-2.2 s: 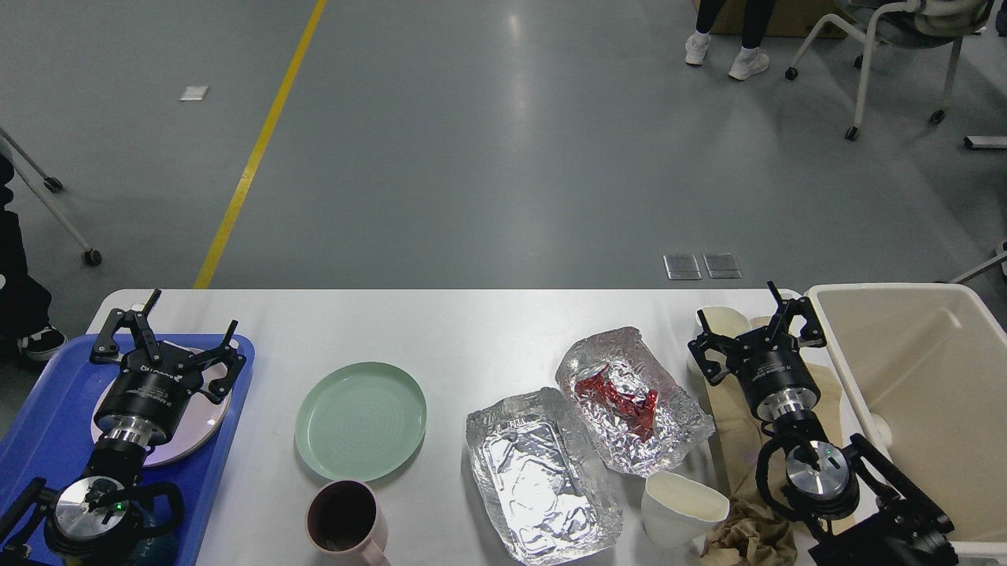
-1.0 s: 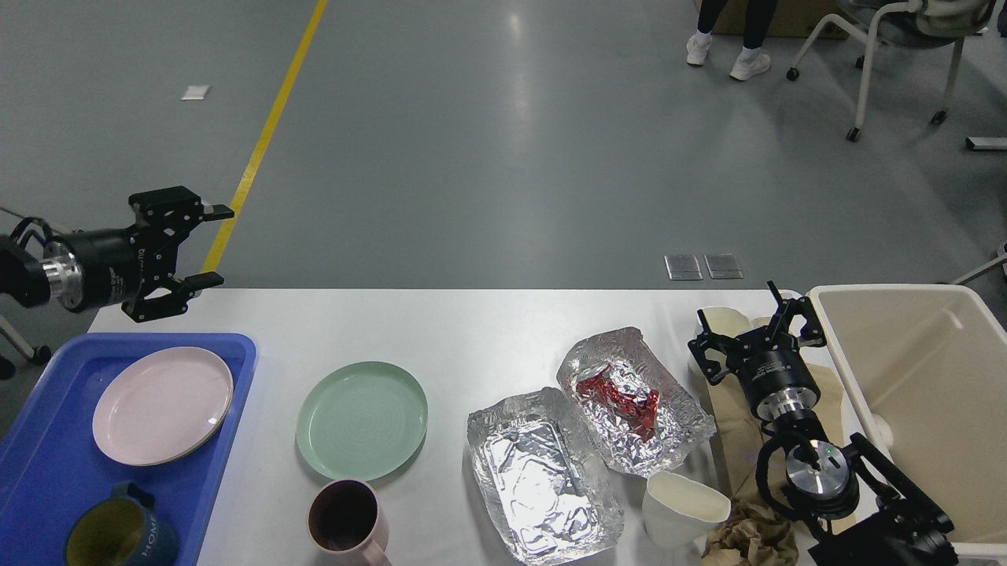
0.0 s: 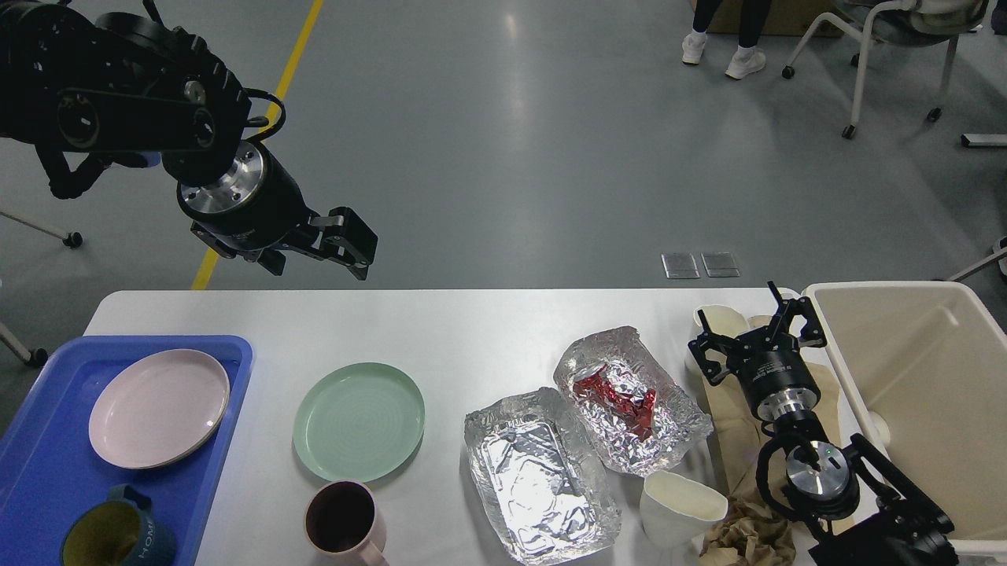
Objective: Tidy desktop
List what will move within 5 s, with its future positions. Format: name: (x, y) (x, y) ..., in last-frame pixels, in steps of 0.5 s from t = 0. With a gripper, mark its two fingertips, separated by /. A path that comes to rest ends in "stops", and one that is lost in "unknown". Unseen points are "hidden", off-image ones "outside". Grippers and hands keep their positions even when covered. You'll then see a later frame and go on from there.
pink mug: (348, 524) (348, 524) (348, 524) (348, 524) (348, 524) (350, 524) (347, 524) (318, 469) (276, 344) (184, 344) (91, 348)
robot's left gripper: (362, 270)/(286, 264) (365, 339)/(281, 340) (345, 422)/(264, 430) (323, 498)/(250, 500) (338, 512)/(278, 515) (331, 524)/(314, 526) (319, 526)/(316, 526) (281, 488)/(280, 488) (233, 345)/(232, 345) (200, 342)/(198, 343) (50, 366)/(47, 367)

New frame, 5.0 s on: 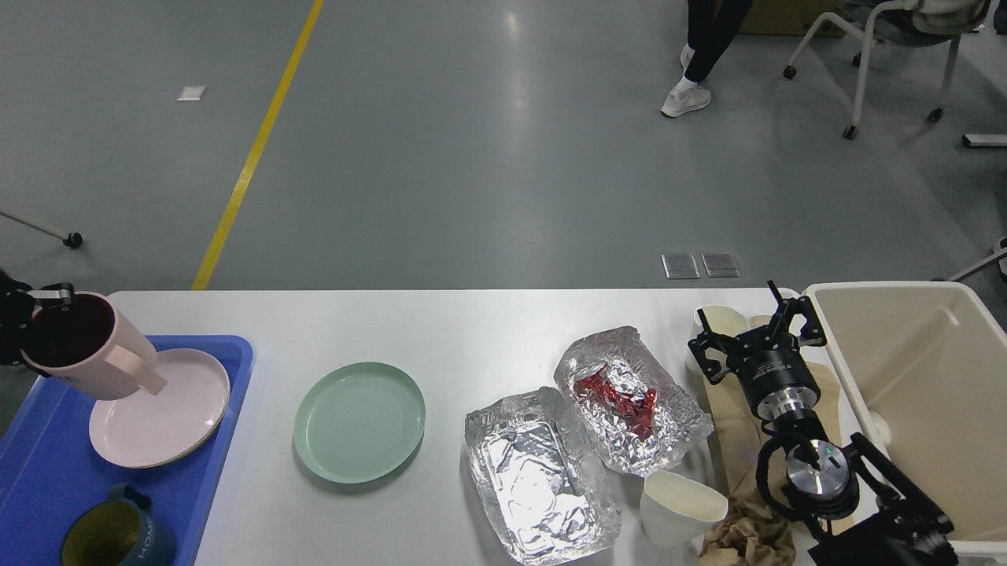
pink mug: (91, 347) (19, 478) (15, 519) stops
robot's left gripper: (50, 366)/(47, 367) outside outside outside outside (203, 269)/(118, 288) (341, 315)/(253, 321) (328, 345)/(251, 353) (324, 408)/(263, 442) (309, 432)/(262, 479) (309, 440)/(283, 461)

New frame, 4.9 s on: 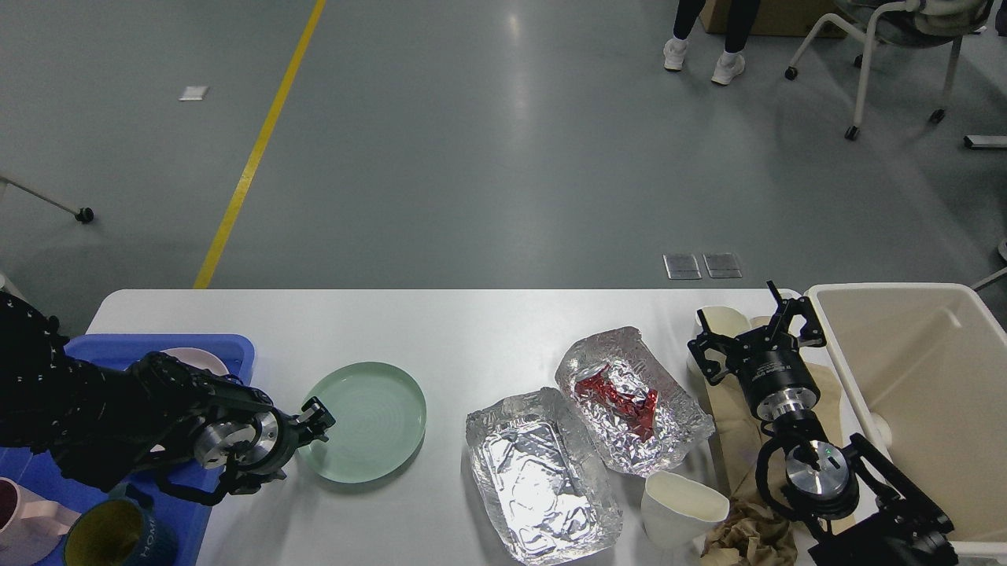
green plate: (360, 421) (360, 421) (363, 419) (368, 413) (355, 335) (323, 299) (190, 290) (134, 358) (139, 387) (158, 396) (161, 406)
robot's left gripper: (311, 441)/(282, 465) (314, 446)/(299, 458) (304, 457)/(304, 457) (305, 443)/(305, 443) (273, 344)/(273, 344) (251, 320)/(251, 320) (108, 331)/(108, 331) (51, 405)/(51, 405) (56, 430)/(56, 430) (101, 416)/(73, 440) (109, 387)/(52, 436)

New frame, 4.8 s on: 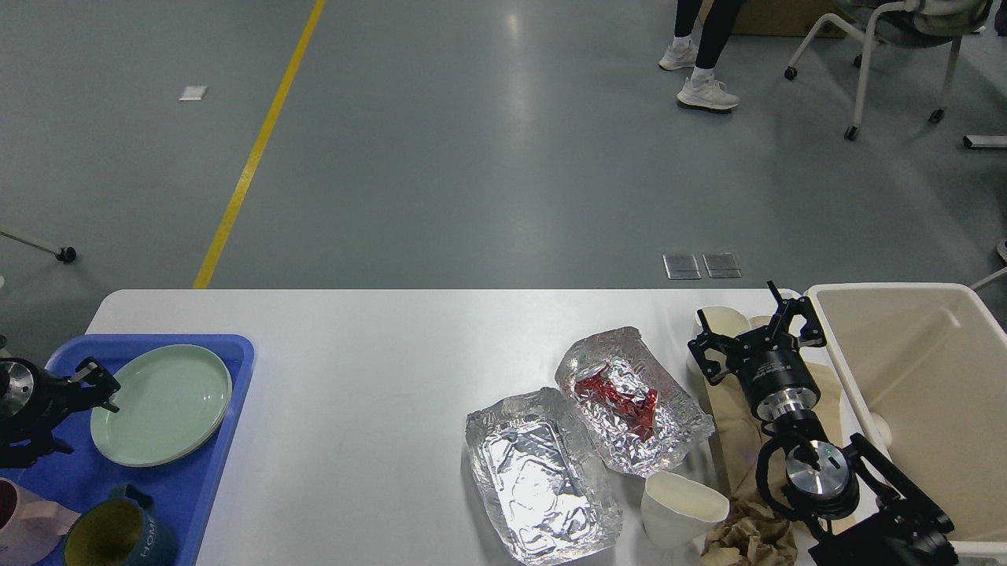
robot's left gripper: (107, 403)/(54, 448) (121, 322)/(67, 370) (186, 220)/(155, 278) (251, 168)/(294, 222) (236, 264)/(296, 296) (179, 260)/(245, 289) (158, 246)/(229, 273) (189, 266)/(256, 290) stops

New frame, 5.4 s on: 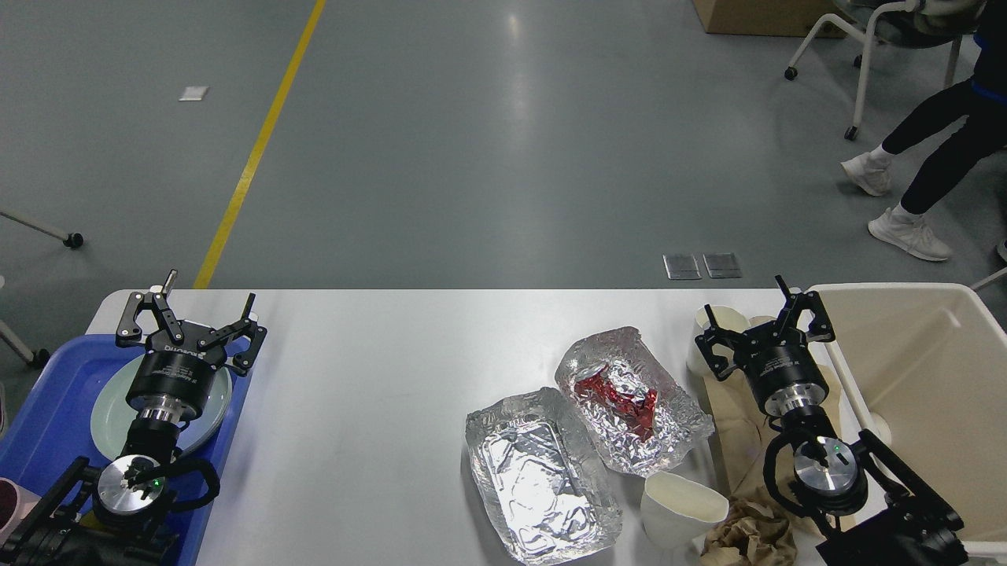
robot's right gripper: (778, 276)/(714, 302) (769, 280)/(706, 307) (765, 258)/(701, 286) (753, 231)/(696, 275) (737, 188)/(730, 252) (644, 268)/(708, 291) (713, 342)/(803, 334) (750, 376)/(833, 377) (741, 414)/(810, 419) (744, 425)/(811, 431) (761, 438)/(770, 439)

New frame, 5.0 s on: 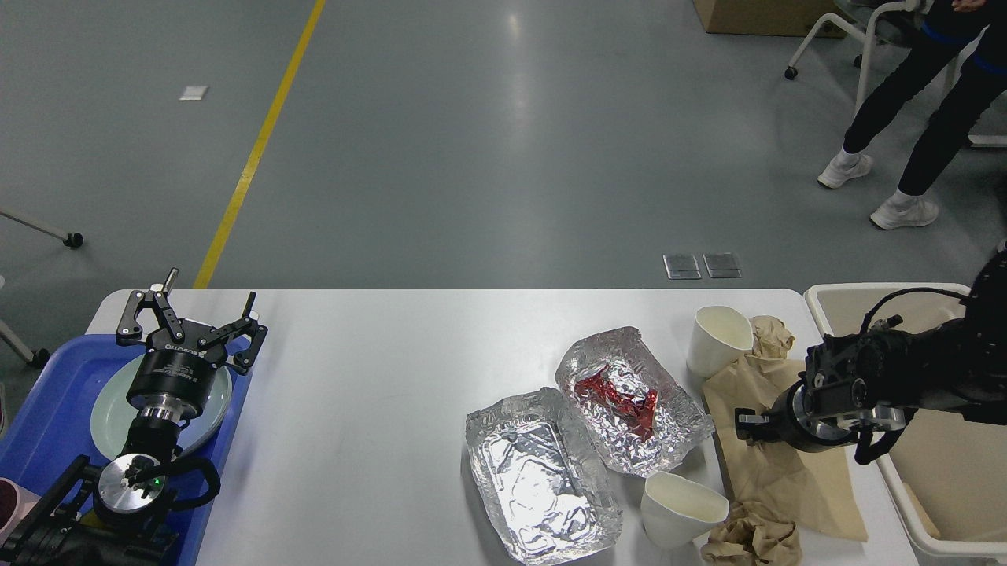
flat brown paper bag: (785, 445) (800, 428) (826, 403) (870, 365) (939, 356) (964, 409) (953, 447) (948, 451) (939, 475) (924, 470) (909, 461)
robot's right gripper: (760, 438)/(769, 439) (778, 440)/(778, 440) (803, 408)/(803, 408) (835, 336)/(835, 336) (958, 314)/(958, 314) (978, 381)/(978, 381) (940, 431)/(940, 431) (930, 440)/(950, 453) (914, 417)/(977, 460) (873, 338)/(938, 372) (739, 306)/(819, 312)

